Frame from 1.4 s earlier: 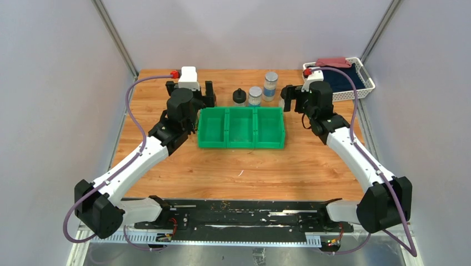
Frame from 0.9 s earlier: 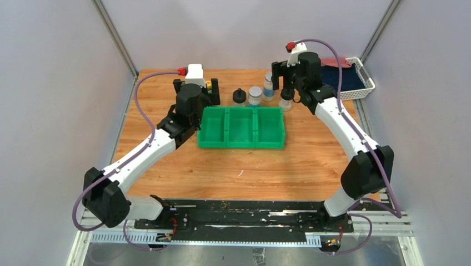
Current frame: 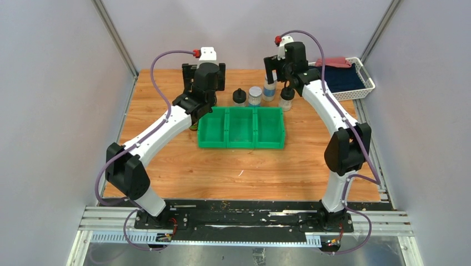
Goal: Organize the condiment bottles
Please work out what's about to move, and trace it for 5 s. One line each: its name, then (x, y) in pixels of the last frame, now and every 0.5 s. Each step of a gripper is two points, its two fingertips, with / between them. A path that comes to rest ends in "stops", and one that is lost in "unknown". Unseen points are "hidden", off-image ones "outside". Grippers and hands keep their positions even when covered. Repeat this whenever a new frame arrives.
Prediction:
tall blue-label shaker jar: (270, 86) (270, 86) (270, 86) (270, 86) (270, 86) (270, 86) (270, 86) (270, 86) (270, 86) (272, 79) (277, 75)
robot's left gripper: (191, 77)/(215, 76) (191, 78)/(214, 76) (194, 78)/(217, 77) (194, 79)/(216, 78) (194, 78)/(216, 77) (195, 79)/(217, 78) (195, 80)/(217, 79) (196, 82)/(218, 81) (196, 82)/(218, 81) (194, 84)/(216, 82) (190, 87)/(213, 85)
robot's right gripper: (269, 76)/(289, 70) (263, 82)/(281, 76) (261, 79)/(279, 74) (260, 74)/(279, 69) (262, 77)/(279, 72) (263, 77)/(280, 72) (263, 82)/(279, 77) (265, 81)/(275, 78) (265, 81)/(276, 78) (267, 75)/(278, 71) (272, 65)/(284, 62)

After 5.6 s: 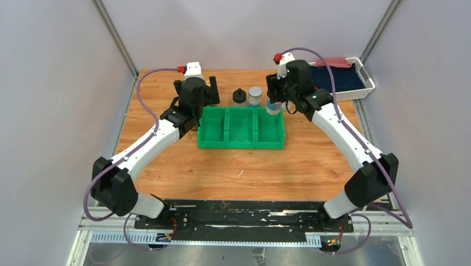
tall blue-label shaker jar: (274, 98) (271, 107) (270, 109) (270, 108) (270, 111) stops
robot's right gripper: (269, 93)/(282, 88) (265, 103)/(278, 98) (265, 106)/(278, 101) (265, 102)/(278, 99) (266, 105)/(278, 101) (265, 106)/(278, 103) stops

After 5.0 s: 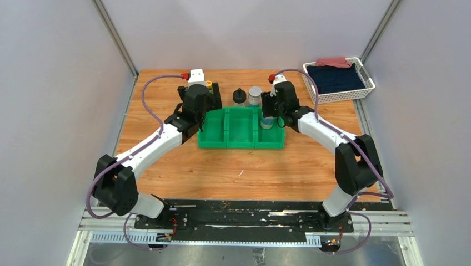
robot's left gripper: (195, 98)/(217, 95) (195, 98)/(217, 95) (195, 98)/(217, 96) (195, 98)/(217, 96) (195, 98)/(217, 96) (194, 97)/(216, 95) (195, 92)/(217, 92) (197, 90)/(219, 91) (194, 88)/(216, 88) (186, 87)/(208, 86) (177, 101)/(199, 96)
robot's right gripper: (264, 108)/(276, 106) (264, 109)/(276, 106) (264, 108)/(276, 106) (261, 108)/(279, 104) (259, 102)/(278, 97) (256, 89)/(275, 83) (255, 88)/(273, 82) stops

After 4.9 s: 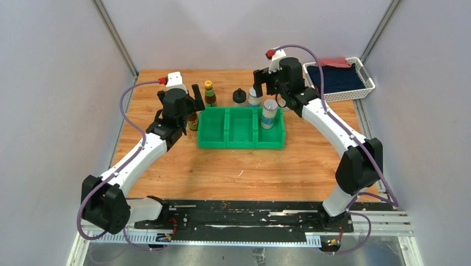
robot's left gripper: (177, 100)/(199, 96) (177, 101)/(199, 96) (184, 96)/(206, 93) (196, 90)/(217, 90) (200, 84)/(221, 86) (203, 84)/(223, 86) (202, 83)/(222, 85) (202, 83)/(221, 85) (202, 82)/(219, 83) (201, 82)/(217, 83) (200, 83)/(215, 84)

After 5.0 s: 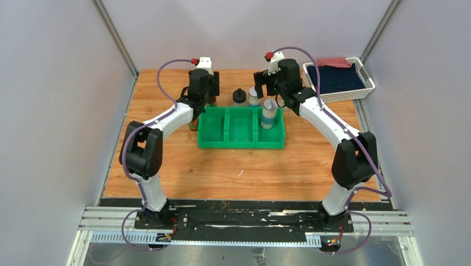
robot's left gripper: (200, 83)/(215, 84) (203, 83)/(212, 84) (204, 83)/(210, 83) (204, 83)/(211, 83) (203, 83)/(210, 83) (203, 83)/(210, 83) (204, 78)/(211, 78) (207, 74)/(214, 75) (206, 68)/(213, 69) stops

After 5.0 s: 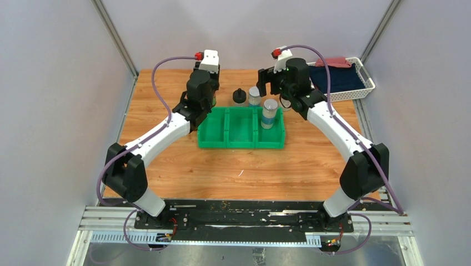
yellow-capped sauce bottle: (211, 93) (213, 101) (214, 105) (214, 107) (215, 109) (216, 111) stops
robot's left gripper: (205, 69)/(213, 70) (207, 78)/(215, 79) (208, 82)/(216, 83) (209, 86)/(217, 87) (210, 90)/(217, 91) (210, 93)/(218, 94) stops

